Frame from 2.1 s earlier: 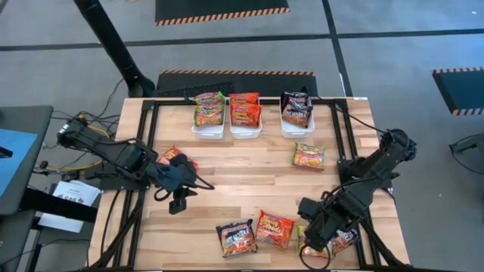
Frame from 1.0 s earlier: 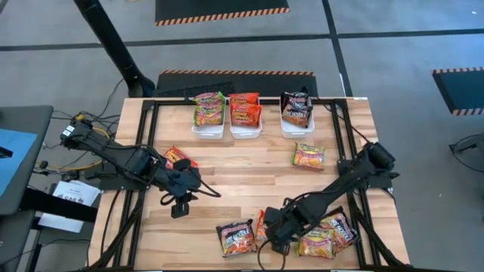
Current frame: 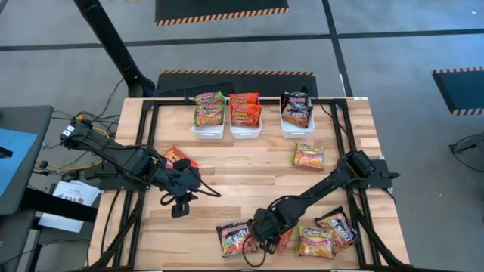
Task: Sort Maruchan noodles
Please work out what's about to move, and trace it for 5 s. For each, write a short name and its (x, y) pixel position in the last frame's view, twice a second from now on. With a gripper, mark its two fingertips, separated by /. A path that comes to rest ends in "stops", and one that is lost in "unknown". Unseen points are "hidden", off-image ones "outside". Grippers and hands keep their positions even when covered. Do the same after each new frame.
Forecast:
red noodle packet: (275, 233) (276, 235) (278, 227) (272, 197) hidden (250, 120) stops
robot's left gripper: (198, 192)/(198, 198) (198, 192)/(198, 198) (199, 191)/(198, 196) (201, 183)/(201, 189) (203, 160)/(204, 165) (199, 142)/(201, 147) (198, 133)/(201, 137) (199, 127)/(202, 131) stops
robot's right gripper: (272, 238)/(276, 230) (271, 236)/(271, 235) (275, 223)/(275, 223) (272, 203)/(272, 203) (260, 158)/(260, 157) (249, 119)/(249, 119) (246, 114)/(246, 114) (248, 117)/(248, 116) (247, 118)/(247, 112) (245, 129)/(246, 121) (250, 135)/(252, 128)

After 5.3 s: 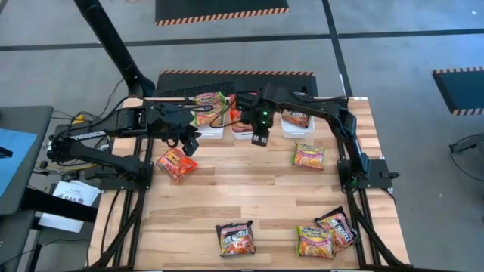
robot's left gripper: (198, 129)/(201, 133) (200, 134)/(202, 138) (200, 136)/(202, 141) (201, 142)/(202, 147) (199, 146)/(200, 150) (199, 145)/(200, 150) stops
robot's right gripper: (260, 137)/(262, 130) (273, 149)/(276, 141) (291, 176)/(296, 169) (302, 206)/(310, 196) (318, 224)/(329, 217) (331, 237)/(342, 230) (338, 230)/(348, 224) (339, 230)/(345, 220) (338, 235)/(343, 226) (338, 236)/(343, 228) (338, 227)/(338, 227)

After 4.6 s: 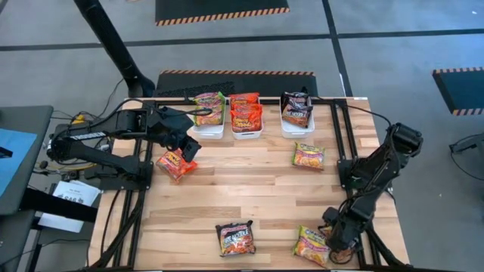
black noodle packet: (340, 238) (337, 227) (331, 212) (320, 183) (308, 154) (301, 127) (300, 115) stops
robot's left gripper: (198, 143)/(201, 146) (198, 143)/(201, 146) (198, 143)/(201, 146) (199, 143)/(200, 147) (198, 135)/(200, 139) (196, 127)/(198, 130) stops
robot's right gripper: (337, 233)/(341, 228) (338, 223)/(338, 223) (334, 214)/(335, 214) (325, 196)/(325, 196) (310, 159)/(310, 159) (304, 116)/(304, 116) (303, 101)/(303, 101) (300, 110)/(300, 110) (301, 112)/(300, 110) (304, 115)/(303, 108) (304, 117)/(304, 109)

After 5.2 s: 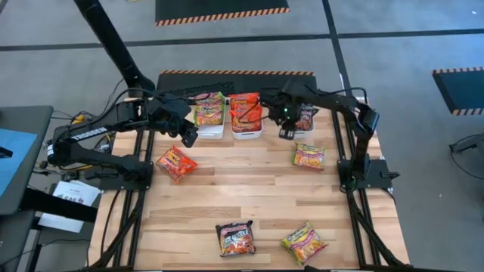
robot's left gripper: (195, 125)/(198, 128) (194, 124)/(197, 127) (194, 122)/(197, 125) (193, 121)/(197, 124) (193, 121)/(197, 124) (193, 121)/(197, 124) (193, 120)/(196, 123) (193, 120)/(196, 123) (193, 121)/(196, 123) (195, 128)/(198, 130) (195, 142)/(197, 146)
robot's right gripper: (295, 128)/(297, 121) (291, 125)/(294, 119) (287, 121)/(290, 115) (286, 121)/(289, 115) (285, 120)/(286, 118) (290, 122)/(291, 120) (291, 121)/(293, 119) (294, 123)/(295, 120) (303, 131)/(304, 128) (295, 128)/(297, 125) (296, 156)/(299, 151)

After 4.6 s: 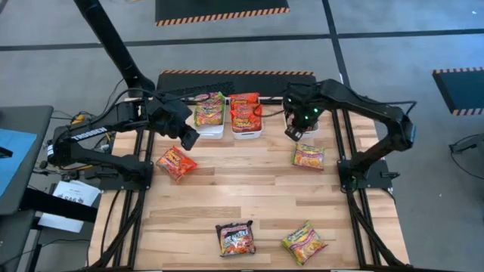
green and pink noodle packet: (304, 243) (304, 243) (304, 243) (304, 243) (304, 243) (304, 244) (301, 242) (285, 225) (268, 200) (253, 175) (245, 156)
robot's left gripper: (196, 131)/(199, 134) (194, 145)/(196, 148) (193, 153)/(194, 157) (192, 160)/(193, 164) (192, 163)/(193, 166) (192, 160)/(194, 164) (192, 155)/(195, 160) (192, 154)/(196, 160) (194, 153)/(199, 160) (195, 148)/(200, 154) (210, 142)/(215, 146)
robot's right gripper: (295, 130)/(297, 128) (297, 164)/(301, 158) (304, 207)/(310, 195) (311, 245)/(312, 230) (313, 252)/(310, 237) (311, 246)/(309, 232) (301, 236)/(301, 235) (288, 226)/(288, 226) (264, 206)/(264, 206) (252, 178)/(252, 178) (247, 159)/(247, 159)

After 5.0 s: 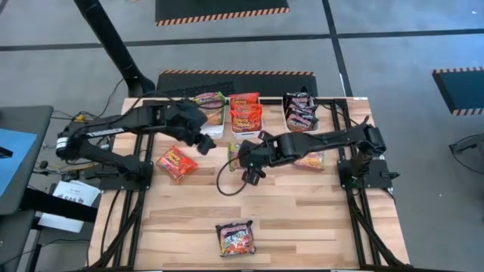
green and pink noodle packet: (245, 156) (243, 143) (240, 142) (240, 144) (241, 147) (241, 150) (240, 150) (236, 143) (223, 126) (209, 108) (208, 112)
robot's left gripper: (210, 142)/(215, 146) (224, 134)/(230, 137) (226, 129)/(232, 131) (230, 139)/(235, 141) (231, 144)/(234, 145) (233, 145)/(233, 145) (233, 145)/(233, 145) (231, 140)/(231, 141) (214, 119)/(214, 119) (201, 105)/(201, 105) (201, 109)/(201, 109)
robot's right gripper: (247, 159)/(247, 159) (246, 143)/(246, 142) (243, 142)/(243, 142) (241, 140)/(241, 140) (242, 141)/(242, 141) (243, 145)/(243, 143) (242, 146)/(244, 137) (249, 136)/(252, 124) (261, 122)/(264, 110) (263, 115)/(267, 103) (263, 115)/(267, 103)

